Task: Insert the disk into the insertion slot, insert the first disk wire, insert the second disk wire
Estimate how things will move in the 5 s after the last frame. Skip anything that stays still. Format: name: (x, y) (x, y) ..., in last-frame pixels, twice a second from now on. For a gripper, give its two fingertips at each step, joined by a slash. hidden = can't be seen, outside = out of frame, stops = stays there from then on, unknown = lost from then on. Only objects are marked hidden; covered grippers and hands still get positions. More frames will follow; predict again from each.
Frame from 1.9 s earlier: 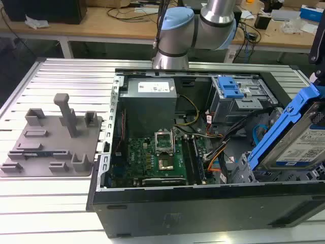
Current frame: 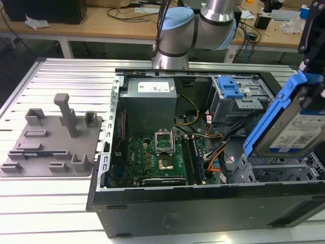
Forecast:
hard disk in blue caddy: (303, 118) (304, 114) (304, 110) (305, 106) (306, 105) (306, 106) (307, 106) (307, 108) (308, 109) (308, 110) (309, 112)
gripper: (298, 91)/(309, 104) (292, 82)/(302, 94) (297, 82)/(307, 94) (298, 80)/(308, 92) (299, 81)/(309, 94) (299, 81)/(309, 94) (299, 82)/(309, 94) (300, 83)/(310, 96) (300, 85)/(310, 97) (301, 87)/(311, 100) (302, 88)/(312, 101)

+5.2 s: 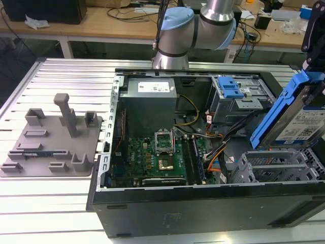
hard disk in blue caddy: (309, 112) (308, 114) (307, 115) (306, 118) (304, 120) (303, 122) (301, 125) (300, 126) (299, 128) (299, 130) (298, 132)
gripper: (302, 89)/(312, 102) (302, 91)/(311, 104) (301, 93)/(311, 106) (300, 95)/(310, 108) (299, 98)/(308, 111) (297, 100)/(306, 114) (296, 102)/(305, 116) (296, 104)/(305, 117) (295, 106)/(304, 119) (294, 108)/(303, 122) (293, 111)/(301, 124)

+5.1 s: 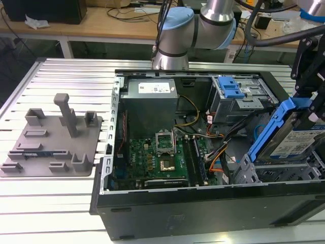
hard disk in blue caddy: (298, 133) (296, 137) (294, 140) (291, 143) (275, 165) (269, 173) stops
gripper: (293, 112)/(301, 125) (291, 115)/(299, 128) (287, 120)/(294, 133) (284, 123)/(292, 137) (281, 119)/(294, 142) (281, 119)/(294, 142) (281, 119)/(294, 142) (281, 119)/(294, 142) (278, 114)/(291, 136) (275, 110)/(287, 129) (279, 109)/(292, 128)

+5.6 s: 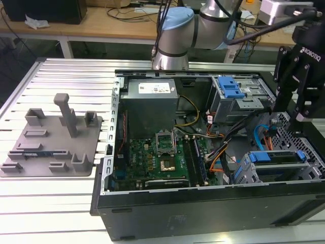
gripper: (279, 110)/(293, 127) (274, 103)/(287, 117) (274, 100)/(287, 112) (283, 100)/(297, 112) (286, 103)/(299, 115) (284, 106)/(296, 117) (283, 106)/(295, 117) (282, 107)/(294, 115) (281, 107)/(292, 113) (279, 105)/(289, 110) (278, 108)/(288, 113)

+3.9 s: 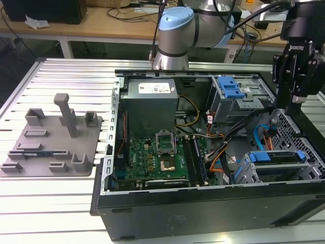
gripper: (282, 107)/(292, 113) (279, 105)/(289, 110) (278, 108)/(288, 113) (277, 111)/(286, 116) (276, 114)/(286, 119) (275, 117)/(284, 121) (276, 118)/(283, 122) (274, 118)/(281, 121) stops

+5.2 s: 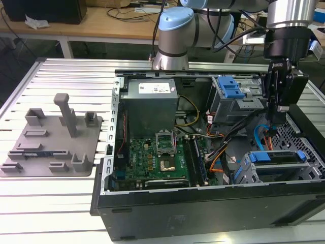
gripper: (273, 119)/(280, 122) (274, 119)/(280, 123) (274, 119)/(281, 123) (275, 120)/(280, 123) (276, 121)/(278, 122) (278, 121)/(279, 122) (280, 121)/(281, 122) (280, 125)/(282, 126) (282, 129)/(284, 130) (280, 129)/(282, 131) (282, 133)/(284, 135)

